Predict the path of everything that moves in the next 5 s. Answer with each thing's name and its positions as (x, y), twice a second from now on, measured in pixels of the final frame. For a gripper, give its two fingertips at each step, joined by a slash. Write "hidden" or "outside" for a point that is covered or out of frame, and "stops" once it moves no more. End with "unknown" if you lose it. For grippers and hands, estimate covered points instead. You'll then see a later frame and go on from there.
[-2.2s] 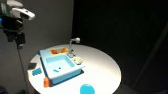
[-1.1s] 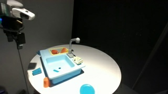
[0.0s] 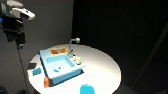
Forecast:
gripper: (19, 49)/(10, 42) (19, 49)/(10, 42) (19, 49)/(10, 42) (19, 49)/(11, 42) (26, 46)/(17, 40) (40, 41)/(32, 35) (51, 38)/(42, 34) (56, 38)/(47, 35) (58, 39)/(46, 37) (60, 40)/(48, 38) (63, 43)/(51, 42)

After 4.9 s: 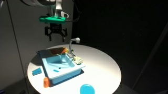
gripper: (63, 42)/(51, 41) (65, 45)/(53, 45) (61, 42)/(50, 42) (58, 42)/(47, 42) (60, 43)/(50, 44) (60, 44)/(50, 44) (60, 44)/(50, 44) (60, 45)/(50, 45) (61, 45)/(51, 46) (62, 48)/(53, 49) (63, 47)/(54, 48)

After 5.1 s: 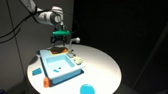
orange plate: (64, 51) (64, 51) (64, 51) (64, 51) (64, 51) (64, 51) (63, 51) (62, 51) (61, 51) (60, 51) (59, 50)
gripper: (64, 46)/(55, 47) (66, 43)/(57, 44) (67, 44)/(59, 44) (68, 45)/(59, 46) (68, 48)/(59, 48) (68, 48)/(59, 48) (66, 49)/(57, 48) (64, 49)/(56, 48) (61, 50)/(58, 49) (59, 50)/(59, 50) (58, 49)/(58, 49)

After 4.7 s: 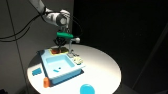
orange plate: (60, 51) (58, 50) (56, 48) (56, 44) (53, 41) (48, 39) (45, 40) (41, 41) (44, 42) (48, 44) (54, 47)
gripper: (59, 49)/(59, 49) (58, 48)/(57, 48) (56, 45)/(55, 45) (55, 41)/(54, 41) (52, 38)/(52, 38) (47, 37)/(47, 37) (43, 36)/(42, 36) (40, 37)/(39, 37) (42, 39)/(42, 39) (46, 41)/(45, 41) (52, 44)/(52, 44)

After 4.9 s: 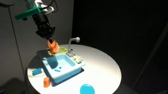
orange plate: (53, 46) (58, 50) (63, 54) (68, 59) (73, 63) (77, 68) (79, 73) (82, 77) (84, 80) (85, 82) (85, 84)
gripper: (51, 43)/(51, 43) (57, 47)/(56, 47) (61, 51)/(61, 52) (67, 56)/(66, 56) (71, 59)/(71, 60) (76, 65)/(75, 65) (77, 70)/(76, 70) (80, 74)/(79, 74) (83, 77)/(82, 77) (83, 78)/(82, 78) (83, 81)/(82, 81)

